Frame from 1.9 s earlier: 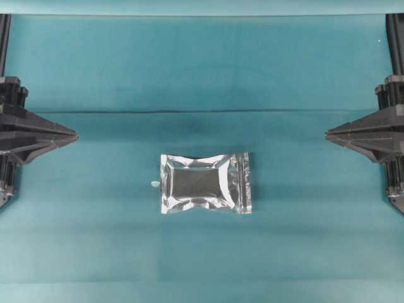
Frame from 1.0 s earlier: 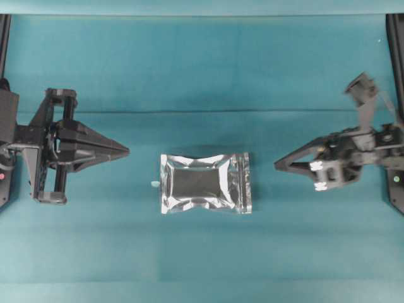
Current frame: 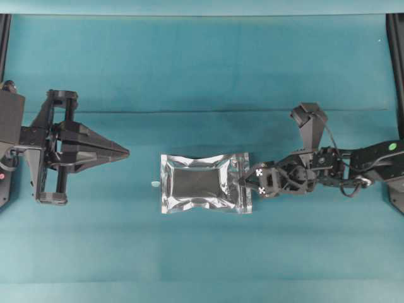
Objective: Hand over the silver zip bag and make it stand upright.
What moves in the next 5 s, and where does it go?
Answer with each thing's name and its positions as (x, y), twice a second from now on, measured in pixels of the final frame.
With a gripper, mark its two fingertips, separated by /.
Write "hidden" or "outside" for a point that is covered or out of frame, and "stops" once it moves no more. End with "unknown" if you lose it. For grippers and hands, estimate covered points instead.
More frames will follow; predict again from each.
silver zip bag: (206, 184) (206, 184) (205, 183) (203, 183) (204, 190) (216, 173) (226, 167) (216, 167) (213, 168) (210, 169) (207, 170)
robot's left gripper: (131, 151)/(131, 152) (132, 148)/(132, 148) (131, 147)/(131, 147) (131, 144)/(131, 145) (131, 143)/(131, 144) (131, 142)/(131, 142) (131, 142)/(131, 142) (124, 140)/(123, 141) stops
robot's right gripper: (237, 180)/(259, 175) (224, 180)/(247, 176) (223, 179)/(241, 175) (233, 174)/(234, 174) (229, 178)/(229, 178) (224, 155)/(224, 154) (226, 152)/(226, 151) (211, 151)/(211, 151) (202, 154)/(202, 154) stops

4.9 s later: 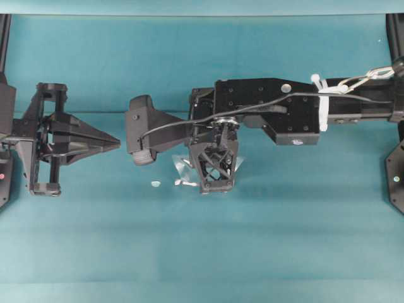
robot's left gripper: (122, 142)/(122, 142) (125, 145)/(125, 150) (132, 138)/(131, 177) (161, 152)/(161, 189) (187, 159)/(189, 194) (201, 154)/(205, 188) (208, 153)/(213, 186) (208, 167)/(209, 178) stops
robot's right gripper: (201, 155)/(201, 154) (199, 154)/(199, 154) (199, 159)/(199, 159) (199, 160)/(199, 160) (200, 161)/(200, 160) (200, 161)/(200, 160) (199, 160)/(199, 160) (200, 160)/(200, 160) (200, 160)/(200, 160) (204, 175)/(202, 155) (210, 181)/(205, 137)

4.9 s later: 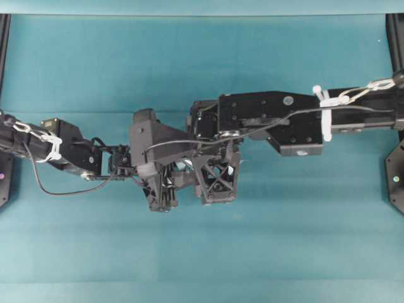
robot's right gripper: (205, 187)/(200, 144) (234, 171)/(234, 125) (241, 171)/(243, 124) (265, 168)/(266, 120) (275, 169)/(275, 121) (276, 171)/(275, 123) stops

